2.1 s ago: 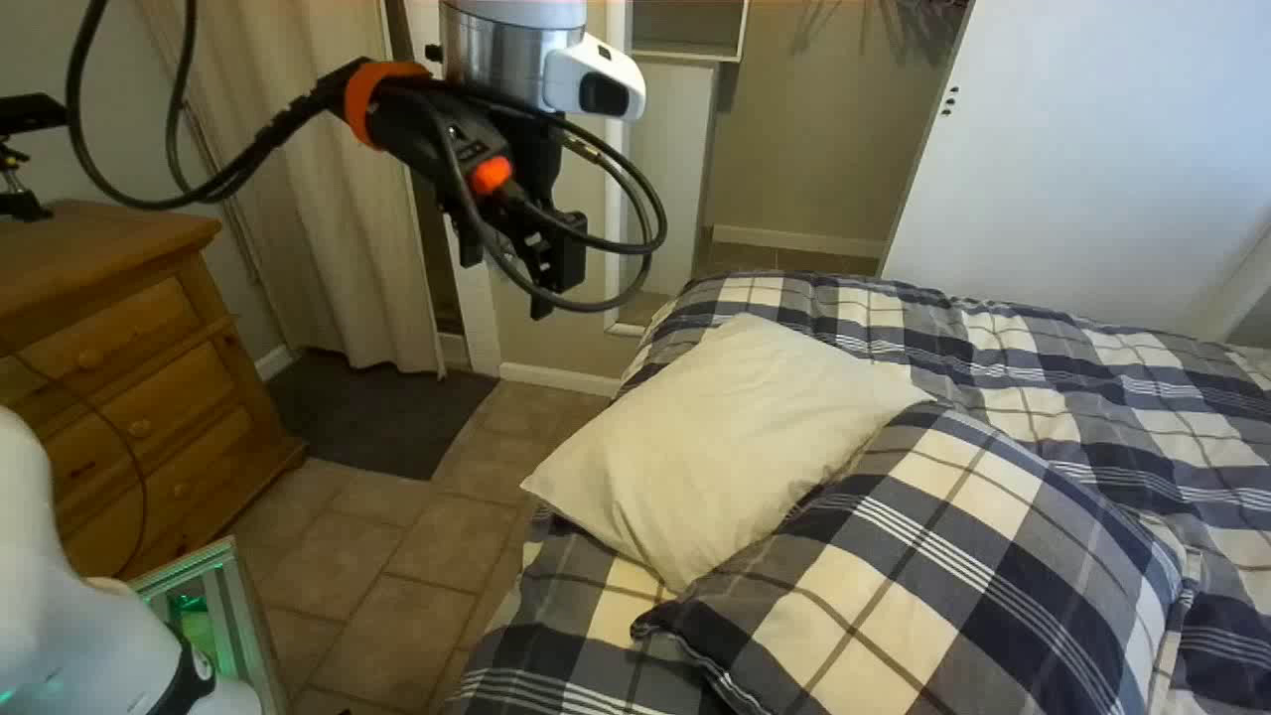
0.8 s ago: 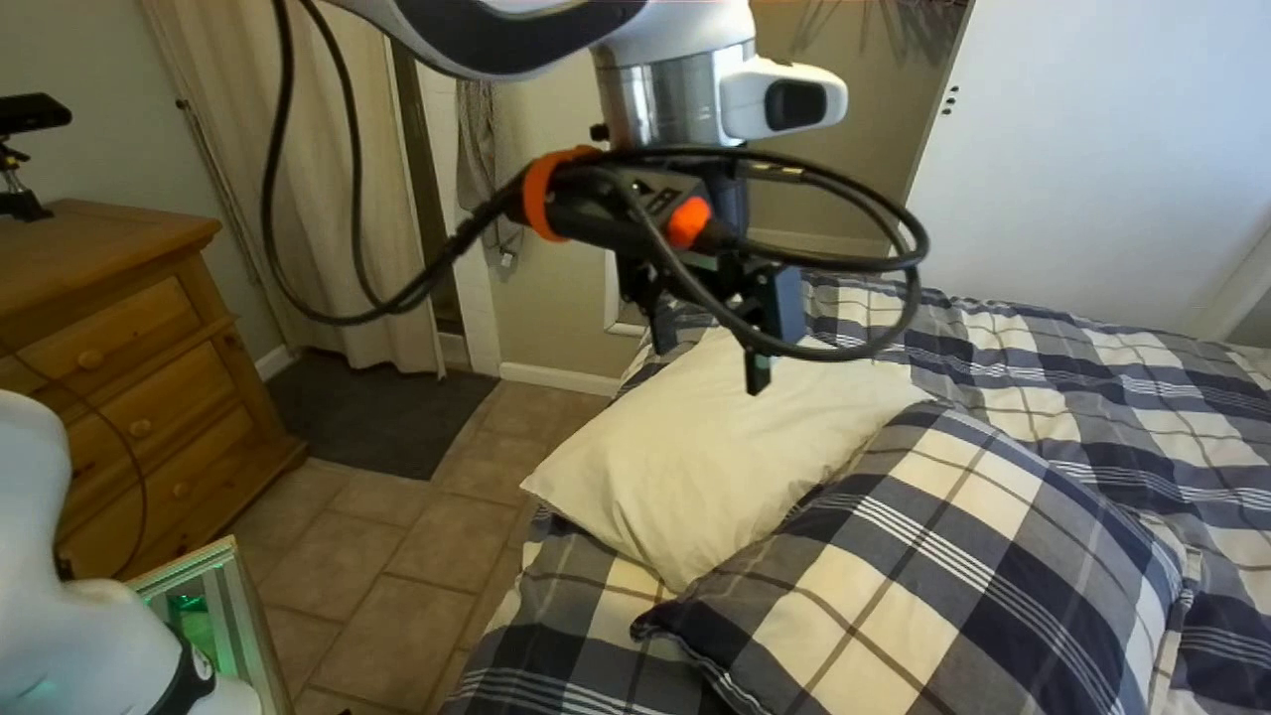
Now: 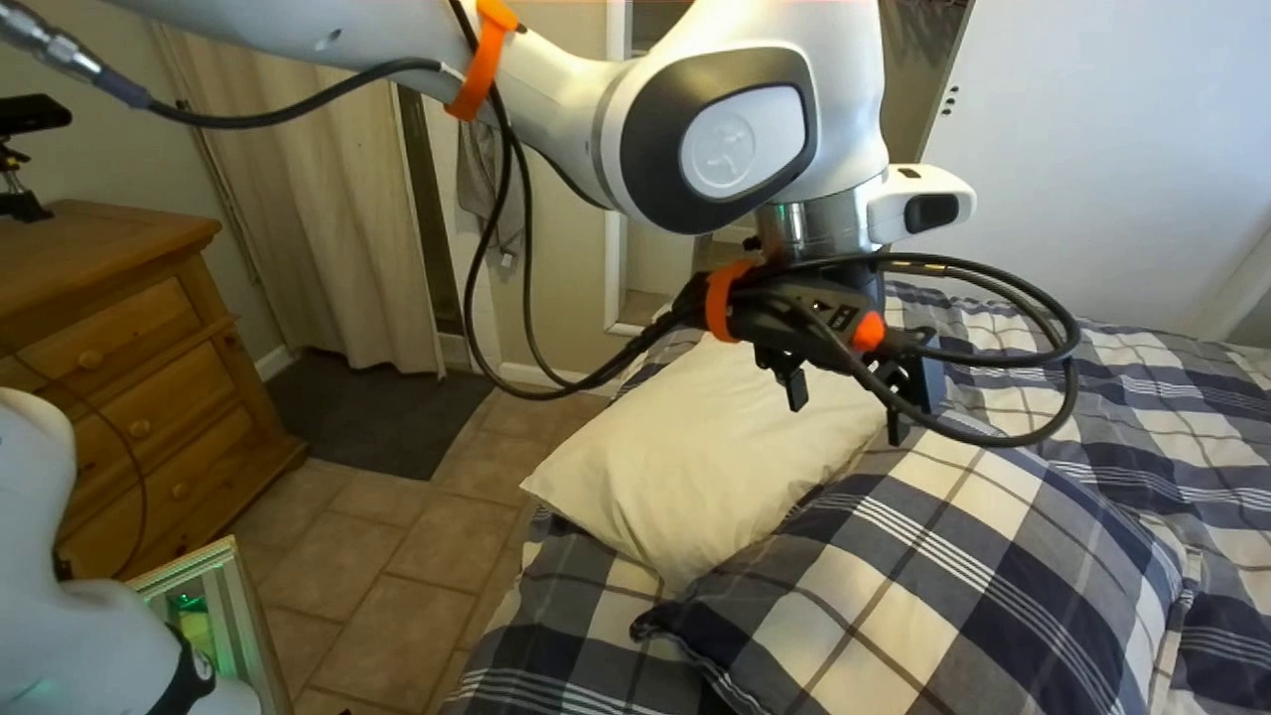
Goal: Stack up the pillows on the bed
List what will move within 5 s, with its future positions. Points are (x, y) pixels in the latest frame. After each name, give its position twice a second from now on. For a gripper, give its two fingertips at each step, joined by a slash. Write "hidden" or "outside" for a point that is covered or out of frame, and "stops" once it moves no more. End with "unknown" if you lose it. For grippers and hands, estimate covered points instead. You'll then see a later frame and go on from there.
navy and cream plaid pillow: (937, 594) (937, 594) (937, 594) (937, 594) (937, 595) (937, 597) (939, 598) (942, 598) (942, 592) (929, 581) (913, 567)
gripper: (901, 439)/(808, 409) (898, 444)/(808, 412) (905, 457)/(825, 422) (907, 500)/(835, 460) (899, 534)/(833, 493) (896, 568)/(834, 527) (886, 575)/(857, 554) (881, 561)/(879, 560) (900, 528)/(898, 527) (932, 490)/(930, 489) (940, 438)/(938, 437)

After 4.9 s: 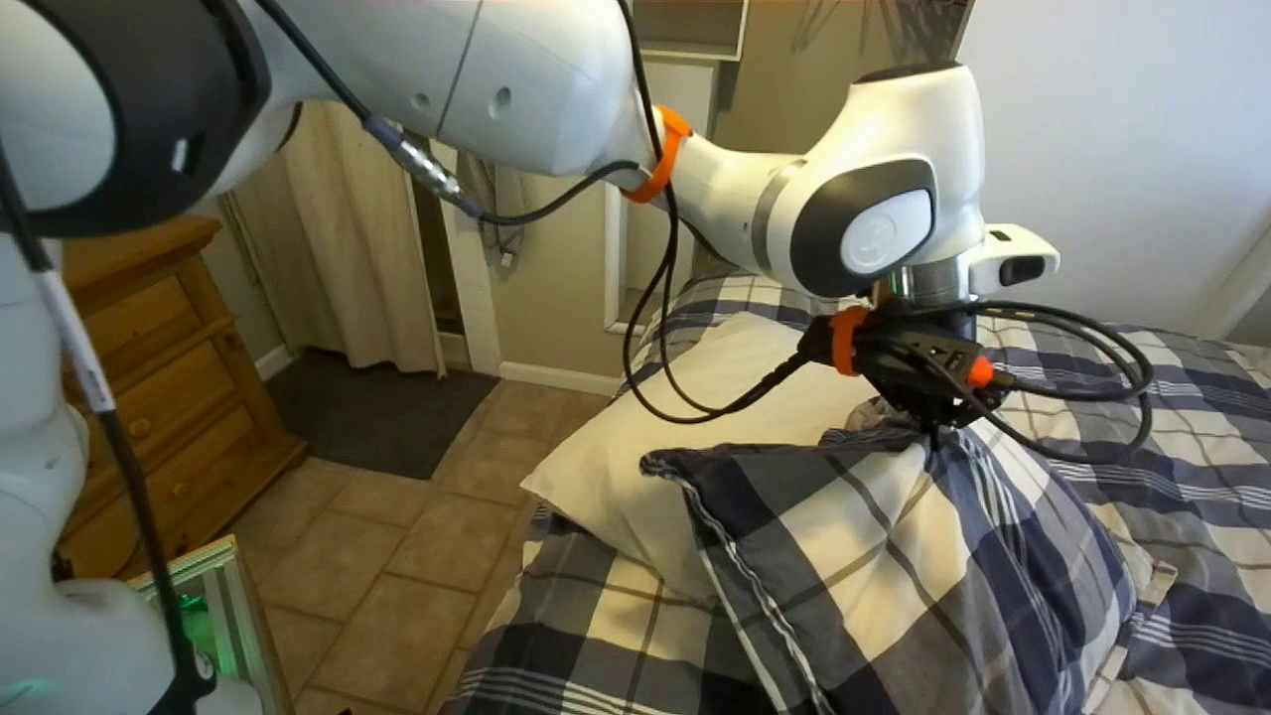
navy and cream plaid pillow: (916, 570) (893, 548) (886, 543) (881, 507) (875, 439) (854, 376) (823, 353) (794, 357) (778, 357) (746, 406) (724, 452)
gripper: (940, 447)/(938, 446) (944, 387)/(942, 386) (931, 409)/(929, 409) (946, 364)/(944, 365) (934, 278)/(932, 279) (894, 194)/(893, 196) (843, 189)/(842, 190) (813, 207)/(812, 208) (792, 216)/(791, 217) (773, 221)/(760, 227) (773, 206)/(731, 219)

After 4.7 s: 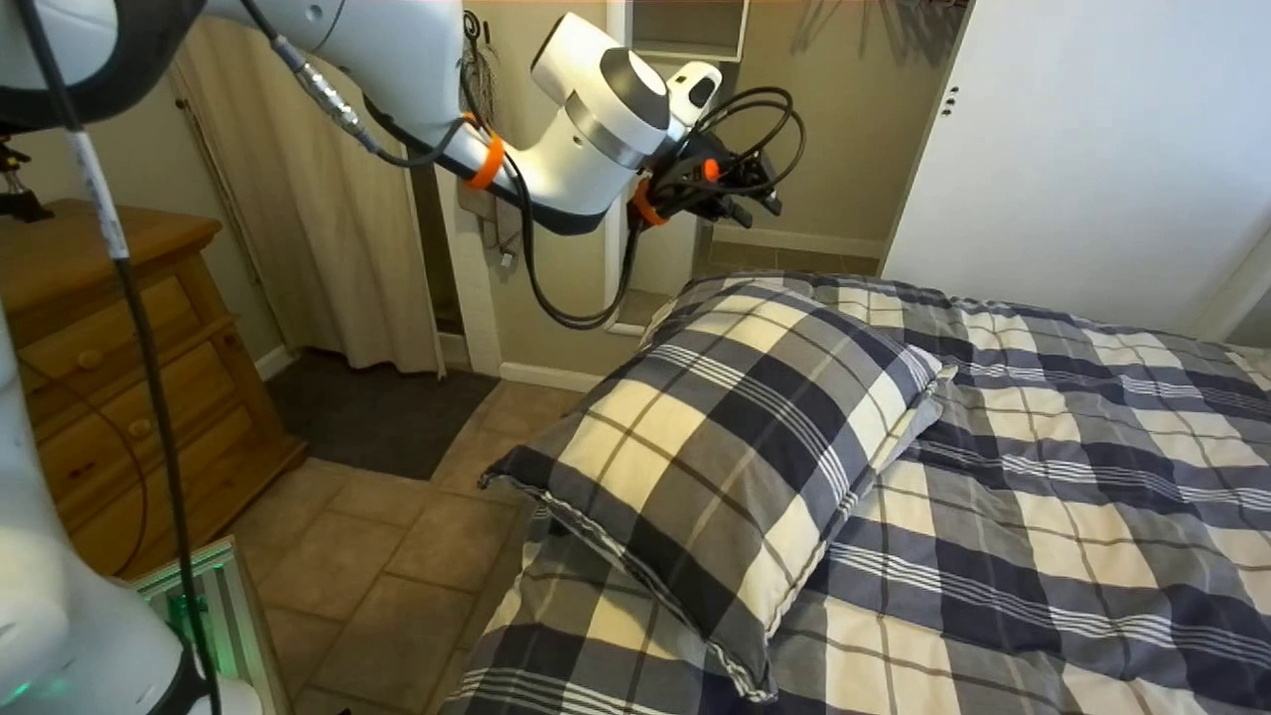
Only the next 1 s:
gripper: (778, 208)/(751, 221) (759, 207)/(707, 214) (740, 209)/(686, 205)

